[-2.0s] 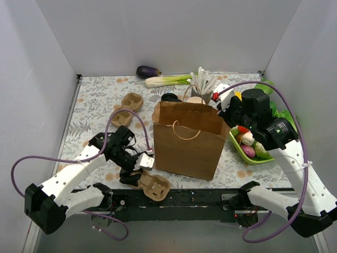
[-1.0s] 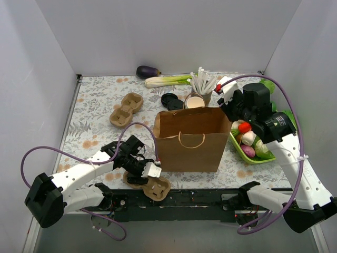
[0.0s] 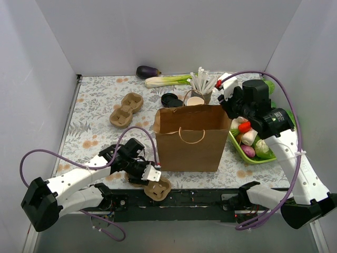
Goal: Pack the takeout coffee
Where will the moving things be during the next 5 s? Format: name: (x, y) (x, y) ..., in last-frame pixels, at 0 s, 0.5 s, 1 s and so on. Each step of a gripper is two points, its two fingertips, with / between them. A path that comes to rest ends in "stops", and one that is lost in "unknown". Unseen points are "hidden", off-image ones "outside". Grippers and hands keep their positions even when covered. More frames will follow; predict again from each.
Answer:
cardboard cup carrier: (148, 184) (148, 184) (148, 170) (163, 129) (183, 111) (190, 117) (193, 124) (189, 129) (189, 136) hidden hidden
robot's left gripper: (149, 174)/(146, 183) (149, 178)/(147, 184) (148, 174)/(146, 180) (157, 118)/(157, 128) (189, 105)/(190, 113) (193, 113)/(194, 120) (193, 123)/(193, 129) (190, 126)/(191, 132) (188, 136)/(189, 142) (190, 143)/(191, 149) (184, 144)/(184, 150)
robot's right gripper: (223, 106)/(227, 103) (224, 106)/(228, 103) (221, 102)/(225, 98) (222, 85)/(227, 82) (237, 81)/(242, 79) (245, 84)/(251, 82) (236, 91)/(240, 89) (231, 107)/(235, 104) (227, 126)/(231, 123) (231, 131)/(235, 128) (231, 131)/(235, 128)

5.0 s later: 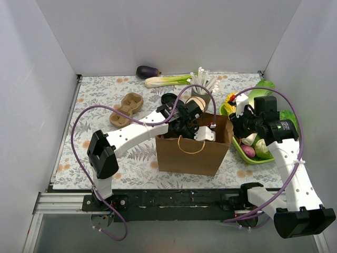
brown paper bag: (193, 144) (193, 142) (192, 142) (191, 143) (191, 144) (188, 143) (165, 146) (138, 149) (135, 150) stops
robot's left gripper: (184, 144)/(184, 150) (181, 151)/(181, 156) (181, 151)/(181, 162) (197, 135)/(199, 151) (201, 119)/(204, 139) (169, 70)/(183, 97) (143, 58)/(163, 80) (127, 54)/(149, 74) (122, 66)/(143, 84) (106, 61)/(131, 73) (102, 63)/(126, 75)
robot's right gripper: (231, 131)/(235, 128) (230, 129)/(233, 126) (229, 127)/(233, 125) (230, 126)/(234, 123) (230, 128)/(234, 125) (227, 147)/(229, 145) (202, 146)/(203, 144) (178, 147)/(179, 145) (186, 110)/(188, 106) (172, 102)/(180, 93) (171, 106)/(181, 95)

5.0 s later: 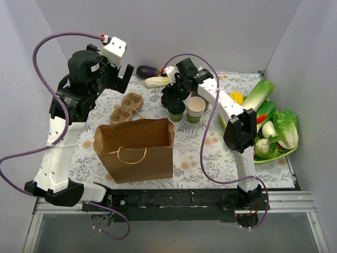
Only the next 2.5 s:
green coffee cup with black lid: (176, 110) (176, 110) (177, 111) (187, 123) (201, 139) (208, 146)
robot's left gripper: (102, 63)/(126, 75) (102, 64)/(126, 76) (103, 67)/(127, 79) (109, 70)/(131, 83) (110, 71)/(132, 83) (111, 72)/(133, 84)
robot's right gripper: (171, 106)/(181, 95) (171, 109)/(180, 99) (172, 110)/(180, 100) (179, 119)/(187, 107) (199, 138)/(211, 131) (204, 137)/(218, 134)

